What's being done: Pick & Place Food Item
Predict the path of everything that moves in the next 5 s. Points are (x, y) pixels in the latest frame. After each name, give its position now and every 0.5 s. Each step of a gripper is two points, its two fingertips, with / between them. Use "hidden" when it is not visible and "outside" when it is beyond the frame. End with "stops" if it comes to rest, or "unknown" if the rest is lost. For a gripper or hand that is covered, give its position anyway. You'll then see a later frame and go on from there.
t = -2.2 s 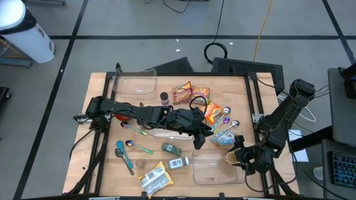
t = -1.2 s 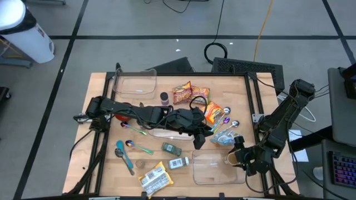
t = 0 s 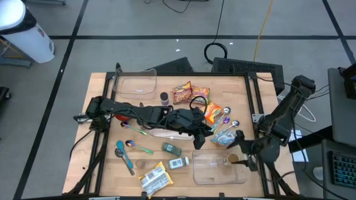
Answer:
robot's left gripper: (212, 129)/(214, 133) (201, 121)/(201, 126) (158, 116)/(156, 124) (153, 121)/(152, 128) (162, 120)/(161, 125) (165, 92)/(165, 94) (161, 87)/(161, 89) (135, 77)/(140, 78) (135, 75)/(143, 77) (161, 86)/(165, 92) (171, 85)/(173, 89)
robot's right gripper: (231, 163)/(227, 149) (226, 131)/(224, 117) (220, 116)/(220, 104) (210, 115)/(211, 104) (209, 112)/(212, 100) (216, 108)/(220, 94) (227, 105)/(230, 92) (225, 114)/(226, 101) stops

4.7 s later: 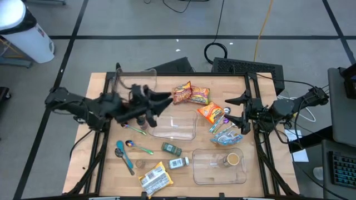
brown food pouch: hidden (143, 111) (143, 111) (143, 111) (143, 111) (143, 111) (143, 111) (143, 110) (142, 109) (155, 112) (169, 115)
robot's left gripper: (173, 93)/(174, 98) (161, 85)/(164, 88) (142, 94)/(148, 96) (141, 100)/(149, 103) (141, 103)/(150, 105) (135, 108)/(145, 110) (135, 112)/(144, 113) (138, 112)/(141, 112) (139, 110)/(139, 110) (138, 109)/(138, 109) (153, 98)/(153, 98)
robot's right gripper: (224, 115)/(225, 101) (224, 114)/(225, 101) (222, 107)/(225, 95) (217, 108)/(219, 96) (216, 111)/(218, 99) (216, 111)/(218, 99) (216, 111)/(218, 99) (216, 111)/(218, 99) (216, 111)/(218, 99) (216, 111)/(218, 99) (215, 112)/(214, 101)

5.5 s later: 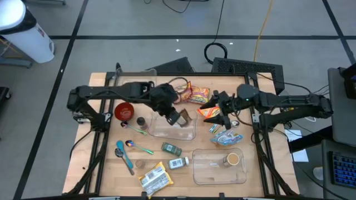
brown food pouch: (184, 118) (188, 119) (192, 119) (194, 120) (195, 121) (196, 121) (197, 120) (199, 114) (200, 107) (202, 102) (203, 96)
robot's left gripper: (178, 117)/(178, 117) (187, 120)/(187, 120) (189, 119)/(189, 119) (189, 119)/(189, 119) (189, 119)/(189, 119) (192, 118)/(192, 119) (192, 119)/(192, 119) (195, 109)/(195, 110) (197, 96)/(198, 99) (200, 87)/(201, 90) (200, 80)/(201, 83)
robot's right gripper: (203, 120)/(200, 109) (196, 123)/(192, 112) (193, 122)/(191, 113) (193, 121)/(191, 115) (192, 119)/(192, 117) (192, 118)/(192, 117) (192, 116)/(192, 116) (196, 106)/(196, 106) (197, 103)/(197, 103) (204, 88)/(204, 88) (205, 83)/(205, 83)

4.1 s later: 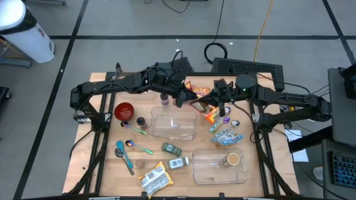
brown food pouch: (201, 106) (202, 101) (204, 95) (205, 90) (205, 89) (205, 91) (203, 93) (199, 99) (195, 105) (191, 108) (193, 105)
robot's left gripper: (197, 95)/(197, 97) (200, 84)/(201, 87) (200, 81)/(201, 84) (201, 81)/(202, 84) (201, 80)/(202, 82) (201, 81)/(201, 81) (201, 84)/(201, 84) (197, 95)/(197, 95) (194, 101)/(194, 101) stops
robot's right gripper: (199, 99)/(199, 99) (205, 86)/(205, 86) (205, 82)/(205, 82) (206, 78)/(206, 78) (206, 78)/(206, 78) (206, 78)/(206, 78) (206, 83)/(206, 81) (209, 91)/(206, 85) (199, 100)/(197, 93) (195, 103)/(193, 97) (195, 101)/(195, 99)

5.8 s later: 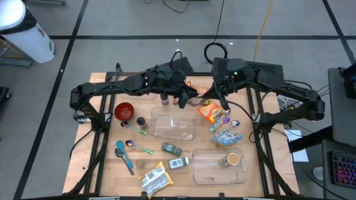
brown food pouch: (197, 99) (204, 115) (211, 131) (211, 142) (205, 150) (200, 156) stops
robot's left gripper: (197, 91)/(199, 94) (200, 90)/(202, 94) (200, 96)/(203, 101) (198, 117)/(198, 123) (187, 132)/(185, 139) (182, 137)/(180, 145) (182, 139)/(179, 147) (182, 137)/(180, 145) (183, 135)/(181, 142) (181, 133)/(179, 141) (171, 118)/(167, 128)
robot's right gripper: (203, 97)/(203, 97) (223, 108)/(223, 108) (226, 126)/(226, 126) (211, 144)/(211, 144) (203, 155)/(203, 155) (202, 154)/(202, 154) (200, 154)/(200, 154) (201, 151)/(201, 151) (199, 153)/(200, 151) (201, 155)/(201, 150) (201, 137)/(202, 132)

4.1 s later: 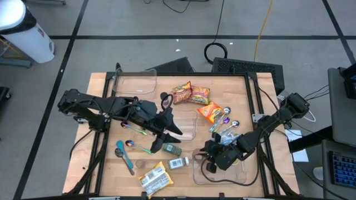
robot's left gripper: (183, 135)/(181, 143) (179, 131)/(178, 138) (169, 116)/(165, 126) (172, 118)/(169, 127) (180, 121)/(178, 129) (187, 106)/(189, 113) (185, 88)/(188, 92) (184, 89)/(188, 93) (183, 91)/(187, 95) stops
robot's right gripper: (199, 154)/(200, 151) (201, 153)/(202, 149) (201, 134)/(202, 130) (205, 126)/(205, 121) (203, 119)/(204, 114) (203, 118)/(204, 113) (207, 117)/(207, 110) (205, 119)/(206, 112) (208, 122)/(209, 115) (215, 119)/(216, 117) (215, 110)/(215, 110)

